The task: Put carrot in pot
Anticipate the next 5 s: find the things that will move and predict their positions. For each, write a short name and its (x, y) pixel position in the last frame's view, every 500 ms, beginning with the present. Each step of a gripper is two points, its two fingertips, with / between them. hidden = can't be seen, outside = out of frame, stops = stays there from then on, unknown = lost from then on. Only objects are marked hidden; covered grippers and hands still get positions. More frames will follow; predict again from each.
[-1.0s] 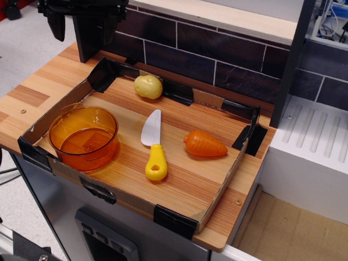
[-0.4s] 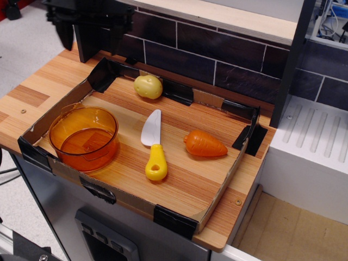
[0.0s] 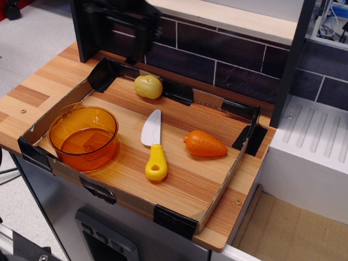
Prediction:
orange toy carrot: (205, 144) (205, 144) (205, 144) (205, 144) (205, 144) (209, 144) (190, 97) (101, 87) (73, 95) (86, 124) (97, 141)
black robot gripper: (99, 50)/(139, 61) (147, 73)/(169, 95) (197, 99)/(179, 131) (211, 111)/(187, 147) (213, 125)/(190, 161) (207, 137)/(196, 160) (184, 95)/(173, 117) (97, 86)/(84, 108) (70, 92)/(55, 114) (78, 82)/(61, 110) (83, 54)/(68, 85)

